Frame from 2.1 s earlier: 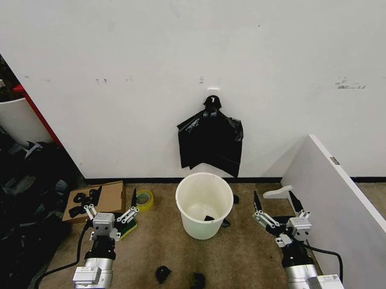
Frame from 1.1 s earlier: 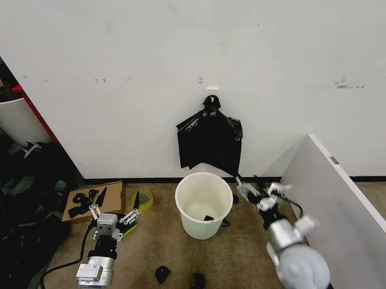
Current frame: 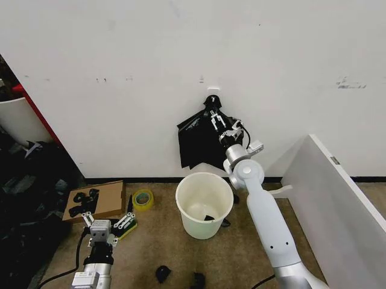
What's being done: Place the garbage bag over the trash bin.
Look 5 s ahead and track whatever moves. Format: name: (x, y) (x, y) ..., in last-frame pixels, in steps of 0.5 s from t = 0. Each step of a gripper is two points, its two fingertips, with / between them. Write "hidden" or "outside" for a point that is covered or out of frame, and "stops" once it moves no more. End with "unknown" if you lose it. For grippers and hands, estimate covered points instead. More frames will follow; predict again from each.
black garbage bag: (210, 138) (210, 138) (210, 138) (209, 144) (208, 151) (206, 158) (204, 160) (204, 159) (207, 158) stops
robot's left gripper: (99, 195)/(130, 195) (98, 195)/(129, 195) (99, 194)/(130, 194) (99, 194)/(130, 195) (100, 194)/(131, 195) (101, 194)/(132, 195) (103, 193)/(134, 194) (136, 158)/(164, 173) (169, 136)/(190, 154) (182, 138)/(201, 154) (192, 143)/(206, 157)
robot's right gripper: (215, 120)/(210, 108) (212, 115)/(210, 111) (211, 118)/(211, 118) (210, 153)/(210, 153) (205, 184)/(205, 184) (197, 212)/(197, 212) (194, 219)/(194, 219) (196, 198)/(196, 198) (195, 198)/(195, 198) (198, 196)/(198, 196) (198, 196)/(198, 196)

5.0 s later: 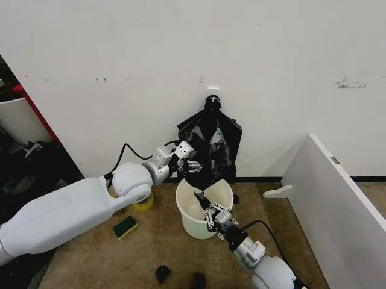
black garbage bag: (207, 157) (208, 157) (205, 155) (199, 153) (198, 152) (200, 152) (199, 151) (197, 153) (200, 168) (198, 183) (196, 183)
robot's left gripper: (192, 143)/(206, 157) (191, 148)/(197, 153) (187, 146)/(187, 146) (178, 138)/(178, 138) (183, 144)/(183, 144) (183, 148)/(183, 148) (181, 146)/(181, 146) (166, 143)/(166, 143) (179, 168)/(179, 168) (172, 170)/(172, 170) (165, 155)/(166, 155)
robot's right gripper: (198, 196)/(198, 196) (200, 193)/(200, 193) (202, 192)/(200, 194) (216, 184)/(201, 194) (221, 161)/(200, 171) (214, 151)/(202, 159) (210, 158)/(208, 159) (216, 150)/(216, 150) (222, 153)/(222, 153) (209, 161)/(209, 161) (201, 149)/(201, 149)

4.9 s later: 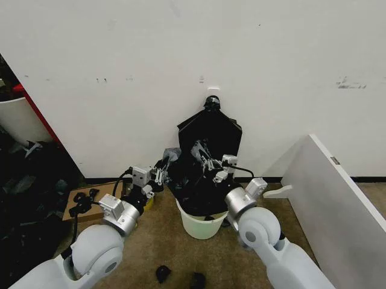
black garbage bag: (196, 181) (198, 189) (199, 197) (198, 204) (197, 205) (198, 205) (197, 209) (197, 208) (196, 207) (195, 207) (192, 207)
robot's left gripper: (166, 156)/(166, 156) (168, 186)/(168, 186) (166, 201)/(166, 201) (163, 216)/(163, 216) (161, 216)/(161, 216) (161, 219)/(161, 219) (158, 216)/(158, 216) (159, 211)/(159, 211) (148, 210)/(159, 211) (134, 212)/(156, 211) (120, 207)/(140, 200)
robot's right gripper: (201, 150)/(201, 150) (215, 177)/(215, 177) (227, 202)/(227, 202) (227, 208)/(227, 208) (228, 207)/(227, 207) (235, 211)/(235, 211) (231, 214)/(231, 214) (232, 211)/(232, 211) (237, 211)/(226, 212) (248, 212)/(226, 213) (250, 213)/(227, 214)

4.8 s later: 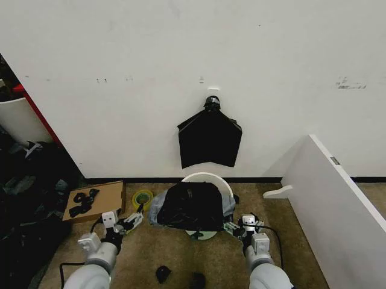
black garbage bag: (192, 207) (193, 207) (193, 207) (193, 207) (193, 206) (195, 205) (196, 203) stops
robot's left gripper: (121, 209)/(142, 204) (113, 196)/(134, 190) (152, 190)/(176, 197) (181, 208)/(202, 218) (171, 204)/(190, 213) (167, 204)/(186, 211) (166, 197)/(187, 205) (161, 194)/(183, 203) (158, 192)/(182, 200) (151, 205)/(176, 213) (150, 202)/(174, 210)
robot's right gripper: (249, 213)/(227, 214) (251, 210)/(229, 210) (250, 209)/(227, 210) (250, 210)/(227, 211) (250, 210)/(227, 210) (257, 209)/(233, 208) (264, 205)/(241, 202) (275, 193)/(251, 189) (269, 172)/(250, 172) (236, 165)/(222, 170) (227, 168)/(214, 174)

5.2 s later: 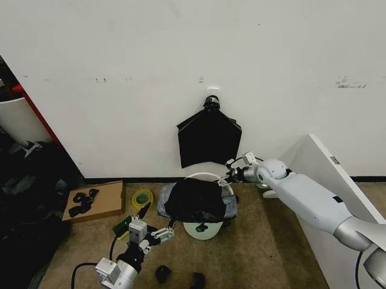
black garbage bag: (197, 201) (197, 201) (202, 196) (211, 189) (211, 189) (205, 195) stops
white plastic trash bin: (204, 205) (204, 205) (211, 202) (221, 196) (219, 198) (212, 205) (210, 208) stops
robot's left gripper: (150, 203)/(175, 210) (152, 204)/(176, 211) (152, 203)/(176, 210) (151, 201)/(175, 207) (152, 200)/(176, 206) (152, 202)/(176, 207) (152, 203)/(176, 209) (156, 207)/(180, 212) (165, 207)/(187, 208) (176, 205)/(194, 206) (182, 204)/(189, 204)
robot's right gripper: (226, 173)/(214, 180) (220, 178)/(214, 182) (218, 180)/(218, 181) (237, 175)/(236, 175) (242, 189)/(242, 188) (234, 200)/(234, 200) (235, 207)/(231, 204) (249, 199)/(233, 193) (246, 195)/(226, 190) stops

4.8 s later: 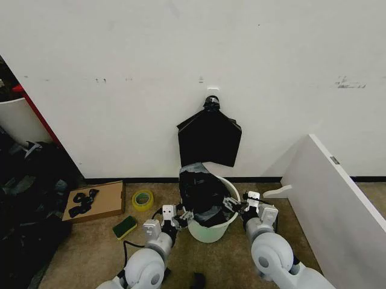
black garbage bag: (205, 195) (205, 195) (201, 194) (197, 194) (200, 195) (202, 196) stops
robot's left gripper: (180, 205)/(192, 204) (183, 204)/(184, 204) (172, 206)/(172, 206) (170, 210)/(170, 210) (156, 205)/(167, 204) (162, 194)/(185, 196) (183, 193)/(205, 196) (181, 195)/(203, 197) (177, 197)/(198, 197) (176, 197)/(194, 196) (181, 201)/(189, 200)
robot's right gripper: (247, 196)/(226, 192) (248, 196)/(228, 191) (248, 197)/(227, 192) (248, 196)/(227, 191) (249, 196)/(228, 191) (250, 195)/(229, 190) (256, 196)/(235, 190) (256, 197)/(235, 191) (255, 198)/(234, 193) stops

